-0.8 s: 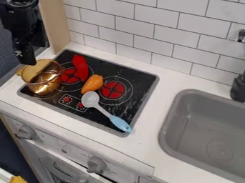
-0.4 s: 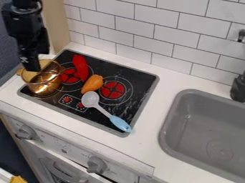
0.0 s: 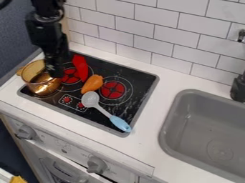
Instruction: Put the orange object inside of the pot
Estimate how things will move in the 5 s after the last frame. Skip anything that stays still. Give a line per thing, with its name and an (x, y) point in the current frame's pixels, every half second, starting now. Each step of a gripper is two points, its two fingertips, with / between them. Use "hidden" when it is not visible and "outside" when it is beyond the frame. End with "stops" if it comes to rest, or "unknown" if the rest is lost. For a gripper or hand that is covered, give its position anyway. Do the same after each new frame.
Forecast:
orange toy carrot: (93, 84) (93, 84) (93, 84) (93, 84) (92, 83) (87, 66) (47, 45) (27, 55) (28, 69) (31, 77) (38, 79)
black robot gripper: (57, 77)/(60, 67) (71, 82)/(72, 70) (85, 86)/(84, 74) (96, 90)/(94, 76) (99, 89)/(96, 78) (93, 70)/(93, 61) (54, 49)/(56, 41) (34, 58)/(38, 51) (36, 73)/(39, 65) (38, 80)/(41, 72) (39, 82)/(44, 71)

